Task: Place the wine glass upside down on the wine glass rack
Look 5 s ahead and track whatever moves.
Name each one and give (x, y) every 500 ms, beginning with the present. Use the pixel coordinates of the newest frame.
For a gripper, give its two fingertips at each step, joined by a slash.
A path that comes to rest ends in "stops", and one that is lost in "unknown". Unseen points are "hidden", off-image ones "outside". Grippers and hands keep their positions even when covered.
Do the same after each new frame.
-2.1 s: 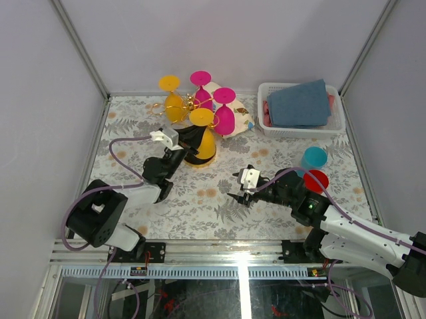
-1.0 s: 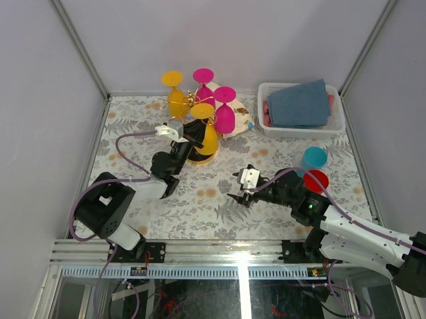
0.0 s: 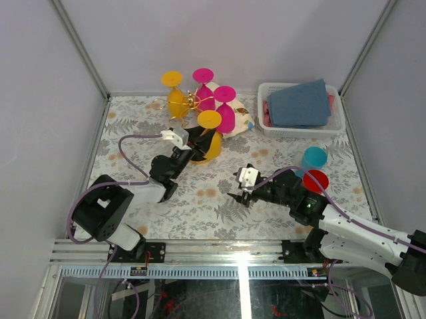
robot's left gripper: (207, 124)/(213, 127) (195, 127)/(210, 134) (180, 143)/(200, 148) (175, 150)/(197, 149) (172, 159)/(194, 159) (172, 160)/(194, 160) (155, 165)/(179, 163) (147, 166)/(171, 160) (147, 163)/(172, 161) stops
robot's right gripper: (227, 193)/(233, 175) (228, 189)/(237, 171) (227, 191)/(240, 170) (230, 175)/(249, 159) (268, 151)/(294, 150) (281, 148)/(308, 149) (259, 155)/(284, 151) (272, 137)/(298, 137) (305, 134)/(329, 141) (307, 141)/(330, 150) (301, 150)/(323, 160)

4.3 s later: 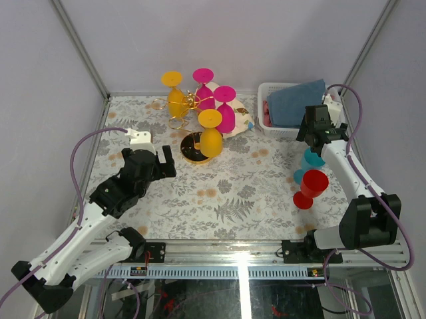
blue wine glass: (311, 164) (308, 165) (305, 166) (302, 167) (301, 166) (286, 164) (268, 162) (256, 168) (243, 160) (234, 154) (232, 151)
robot's left gripper: (149, 162)/(174, 161) (150, 163)/(175, 162) (150, 163)/(175, 162) (150, 163)/(175, 163) (150, 163)/(175, 162) (147, 164)/(172, 162) (152, 164)/(176, 161) (168, 163)/(191, 162) (181, 154)/(202, 155) (189, 152)/(207, 154) (194, 155)/(209, 157)
robot's right gripper: (308, 137)/(332, 145) (303, 148)/(325, 158) (297, 153)/(319, 163) (292, 157)/(315, 164) (291, 159)/(312, 165) (276, 154)/(296, 157) (259, 156)/(278, 156) (247, 166)/(265, 162) (238, 159)/(252, 154) (235, 152)/(246, 148) (234, 149)/(245, 145)

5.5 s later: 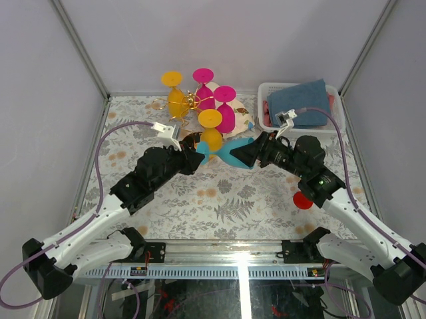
blue wine glass: (230, 154) (226, 157) (225, 166) (222, 179) (221, 188) (216, 192) (217, 194) (217, 208) (216, 217) (216, 217) (208, 218)
robot's left gripper: (203, 155)/(204, 155) (201, 155)/(201, 155) (199, 159)/(199, 159) (196, 164)/(196, 164) (197, 173)/(197, 173) (193, 176)/(193, 176) (195, 173)/(195, 173) (202, 181)/(202, 181) (206, 187)/(206, 187) (208, 186)/(208, 186) (206, 179)/(207, 186)
robot's right gripper: (232, 151)/(242, 149) (231, 153)/(244, 150) (244, 153)/(261, 146) (250, 152)/(270, 141) (250, 156)/(270, 145) (250, 158)/(271, 147) (232, 175)/(246, 157) (219, 180)/(226, 158) (213, 186)/(212, 172) (210, 188)/(210, 180) (210, 185)/(210, 185)

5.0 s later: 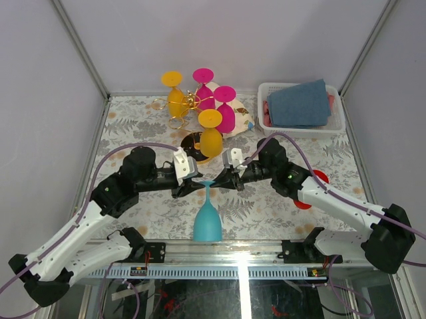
blue wine glass: (208, 218) (208, 210) (210, 199) (208, 197) (204, 187) (202, 183) (201, 183) (200, 183) (195, 180) (182, 175) (170, 157)
robot's left gripper: (206, 178)/(207, 185) (197, 163)/(206, 179) (185, 157)/(198, 167) (184, 159)/(198, 168) (194, 163)/(205, 171) (209, 169)/(213, 173) (215, 167)/(217, 168) (215, 166)/(215, 167) (202, 168)/(203, 169) (185, 162)/(186, 163) (169, 144)/(170, 144)
robot's right gripper: (210, 185)/(210, 185) (214, 178)/(214, 178) (222, 169)/(222, 169) (221, 167)/(221, 167) (219, 162)/(219, 162) (217, 157)/(217, 157) (216, 158)/(216, 158) (216, 158)/(217, 157) (215, 170)/(223, 152) (219, 178)/(226, 161) (223, 185)/(229, 168)

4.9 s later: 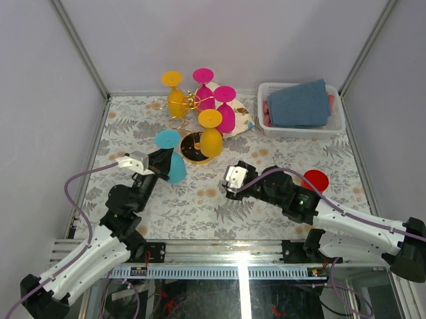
blue wine glass: (172, 159) (157, 140) (161, 142) (164, 141) (166, 140) (169, 138) (171, 135) (178, 134) (181, 136) stops
robot's left gripper: (172, 147)/(173, 147) (154, 129)/(156, 129) (159, 129)/(160, 130) (162, 128)/(163, 129) (164, 126)/(165, 126) (167, 125)/(168, 125) (171, 121)/(171, 121) (177, 120)/(178, 120) (181, 122)/(181, 122) (181, 127)/(181, 128) (178, 126)/(182, 131)
robot's right gripper: (222, 185)/(229, 167) (226, 189)/(232, 172) (225, 192)/(231, 174) (225, 193)/(231, 175) (226, 193)/(232, 174) (227, 193)/(233, 175) stops

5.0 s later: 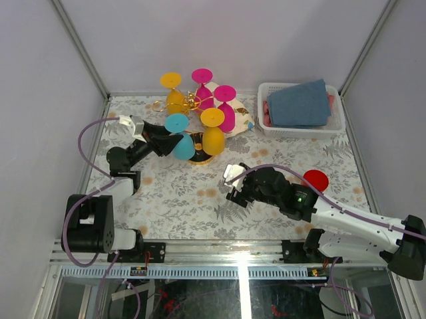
robot's left gripper: (177, 126)/(182, 132) (159, 127)/(175, 138) (146, 137)/(162, 140) (143, 147)/(161, 145) (139, 150)/(159, 147) (141, 151)/(161, 149) (143, 151)/(163, 150) stops
robot's right gripper: (228, 193)/(236, 176) (229, 190)/(238, 172) (234, 175)/(250, 157) (235, 168)/(256, 153) (256, 151)/(280, 145) (288, 141)/(312, 145) (299, 150)/(322, 160) (305, 153)/(329, 163) (310, 159)/(334, 170) (306, 168)/(329, 180) (296, 180)/(319, 191)

